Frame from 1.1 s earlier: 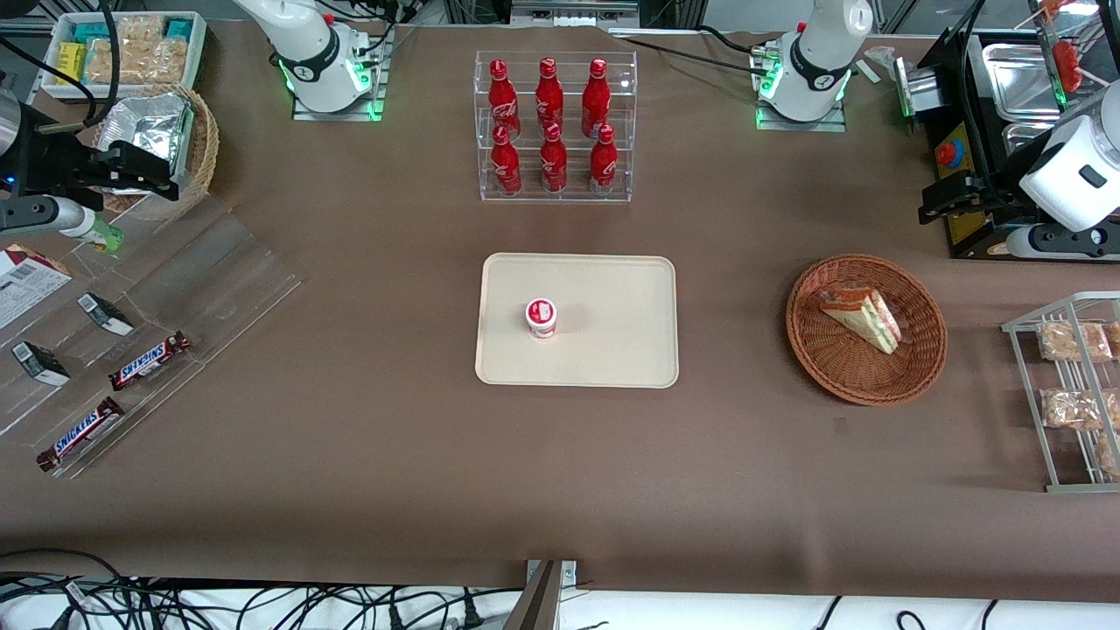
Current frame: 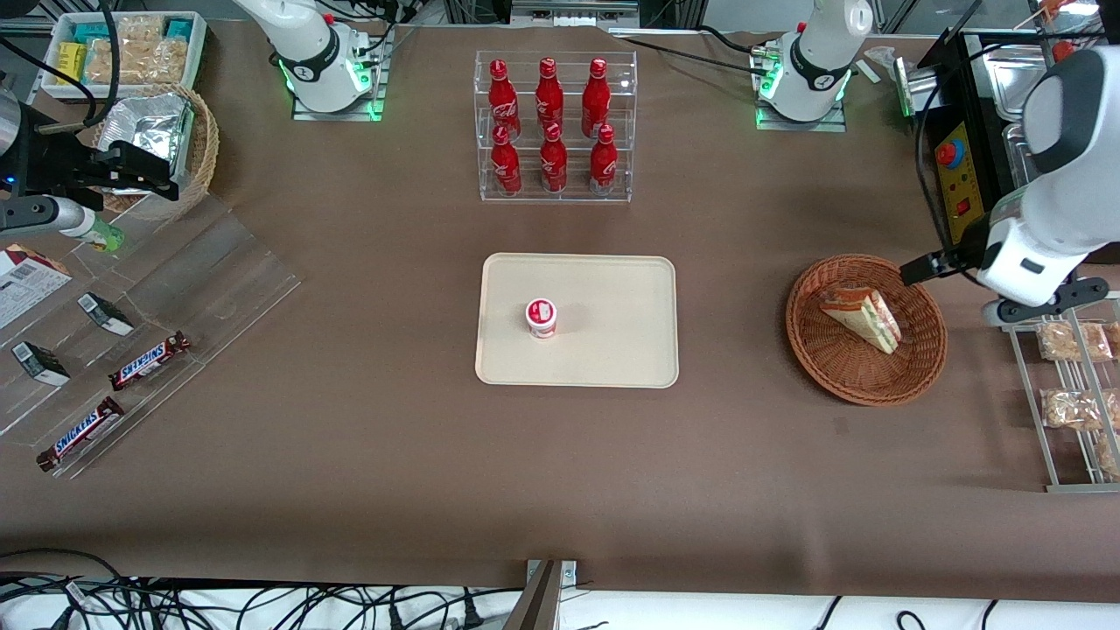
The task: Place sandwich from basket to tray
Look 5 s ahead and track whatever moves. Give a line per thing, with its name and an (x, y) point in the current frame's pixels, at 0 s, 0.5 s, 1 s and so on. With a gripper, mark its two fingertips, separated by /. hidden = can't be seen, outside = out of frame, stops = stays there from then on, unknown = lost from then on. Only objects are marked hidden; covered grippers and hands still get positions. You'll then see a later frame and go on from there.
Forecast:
triangular sandwich: (865, 319) (865, 319) (865, 319) (868, 318) (873, 317) (878, 315) (896, 311) (854, 320) (745, 307) (677, 295) (653, 306)
gripper: (907, 278)/(965, 262) (873, 307)/(914, 277) (854, 317)/(886, 285) (851, 326)/(881, 295) (858, 319)/(873, 305) (866, 313)/(876, 306) (901, 299)/(912, 296) (852, 302)/(864, 301) (738, 280)/(749, 282) (670, 271)/(681, 272) (646, 287)/(655, 289)

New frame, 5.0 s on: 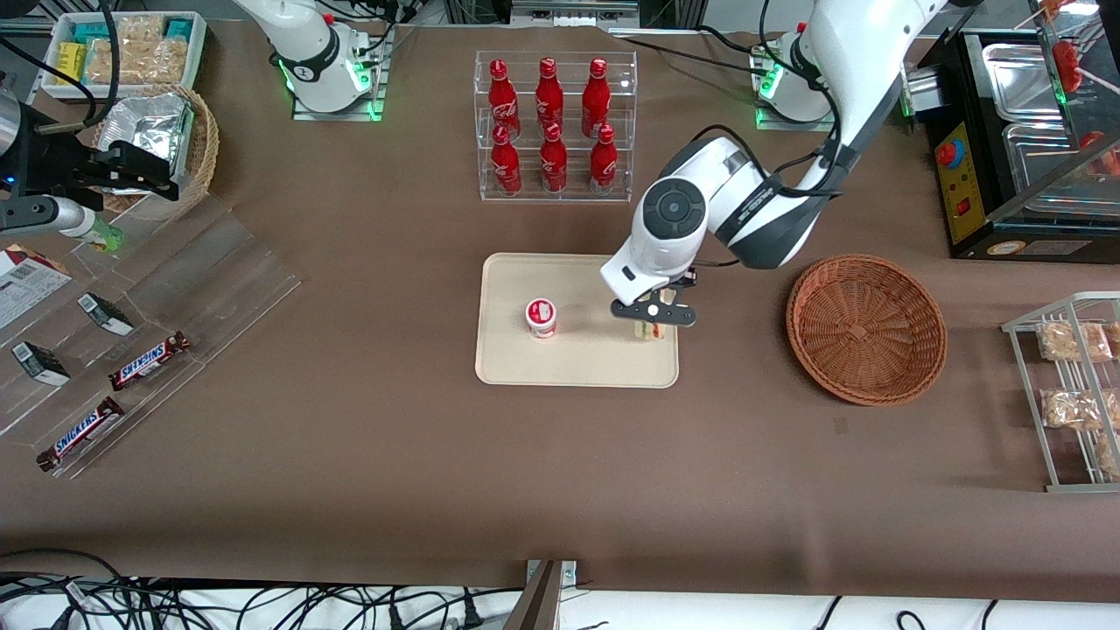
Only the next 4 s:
triangular sandwich: (653, 306) (635, 310) stops
gripper: (646, 287)/(655, 289) (627, 301)/(636, 302) (625, 302)/(634, 303) (621, 304)/(645, 306) (614, 311)/(661, 308) (664, 339)/(718, 326) (746, 333)/(803, 309) (807, 305)/(869, 286) (900, 263)/(971, 257)

